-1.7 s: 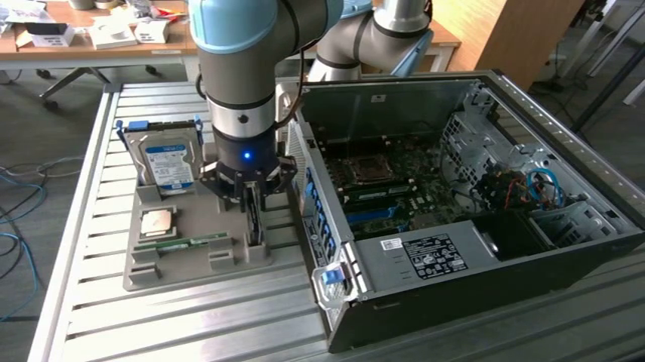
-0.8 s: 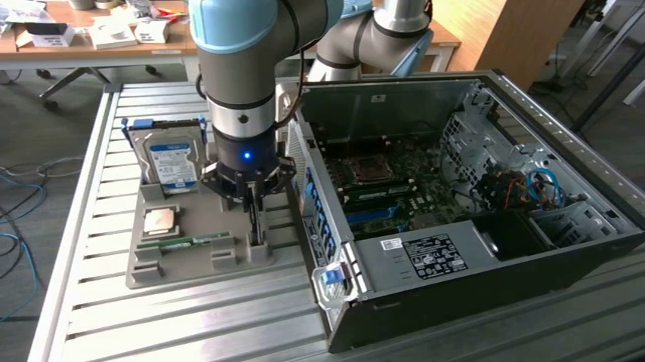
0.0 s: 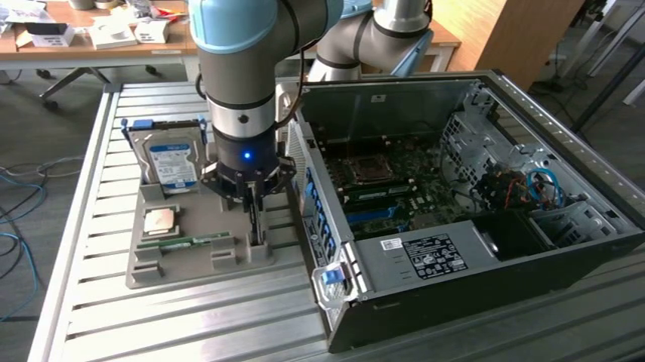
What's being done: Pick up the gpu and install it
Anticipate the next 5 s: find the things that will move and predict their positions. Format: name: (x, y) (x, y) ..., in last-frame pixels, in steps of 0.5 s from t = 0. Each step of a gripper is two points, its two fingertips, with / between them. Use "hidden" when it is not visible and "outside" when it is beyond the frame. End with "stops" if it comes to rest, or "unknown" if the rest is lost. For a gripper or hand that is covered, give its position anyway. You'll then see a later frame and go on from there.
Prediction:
graphics card: (254, 213) (254, 213) (254, 213) (254, 213) (254, 211) (254, 205) (254, 198) (254, 189) (253, 180) (253, 170) (253, 161)
gripper: (258, 203)/(248, 204) (258, 203)/(248, 204) (258, 203)/(248, 204) (258, 203)/(248, 204) (258, 201)/(247, 202) (258, 195)/(247, 196) (258, 188)/(246, 189) (258, 180)/(246, 181) (258, 172)/(246, 173) (258, 163)/(246, 164) (258, 153)/(246, 154)

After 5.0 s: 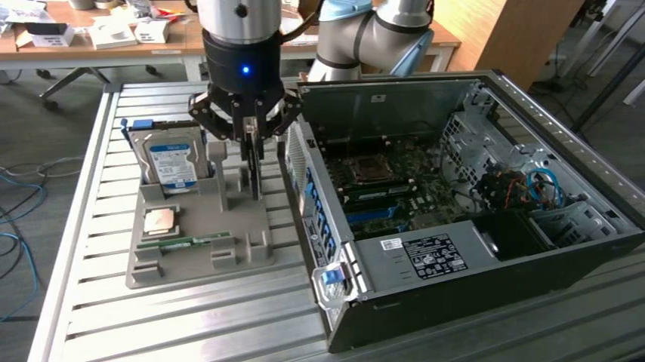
graphics card: (253, 161) (253, 150) (253, 141) (253, 132) (252, 126) (252, 123) (254, 120) (259, 119) (264, 119) (277, 117) (289, 116)
gripper: (258, 153)/(246, 154) (258, 143)/(245, 144) (258, 135)/(245, 136) (258, 127)/(245, 128) (258, 121)/(244, 122) (258, 116)/(244, 117) (258, 116)/(244, 116) (261, 115)/(247, 116) (268, 114)/(254, 115) (279, 112)/(265, 113) (291, 111)/(277, 111)

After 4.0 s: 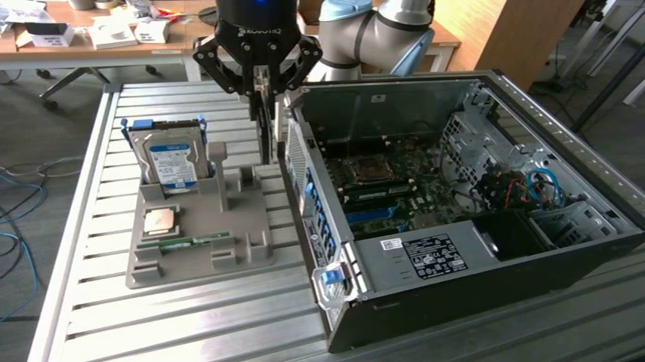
graphics card: (264, 119) (277, 117) (289, 116) (302, 115) (314, 113) (326, 112) (339, 110) (352, 109) (367, 107) (380, 106) (392, 104)
gripper: (268, 114)/(254, 115) (279, 112)/(265, 113) (291, 111)/(277, 111) (303, 109)/(290, 110) (316, 108)/(304, 109) (329, 107)/(317, 107) (343, 105)/(331, 106) (356, 104)/(344, 105) (370, 103)/(358, 103) (385, 101)/(373, 102) (400, 100)/(388, 101)

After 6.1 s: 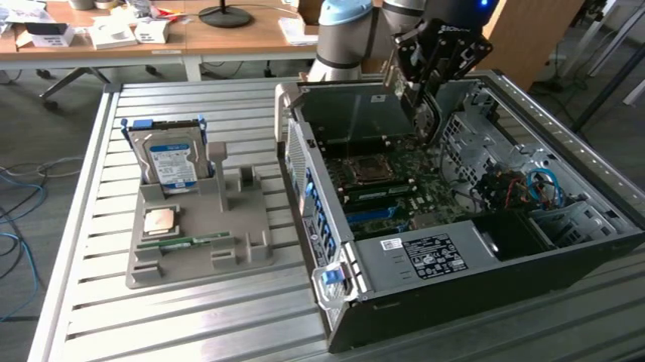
graphics card: (418, 102) (424, 99) (425, 98) (425, 98) (428, 97) (432, 97) (437, 96) (442, 96) stops
gripper: (425, 98)/(414, 98) (433, 97)/(422, 97) (433, 97)/(422, 97) (433, 97)/(422, 97) (435, 97)/(424, 97) (439, 96)/(429, 97) (445, 96)/(434, 96) (450, 95)/(440, 96) stops

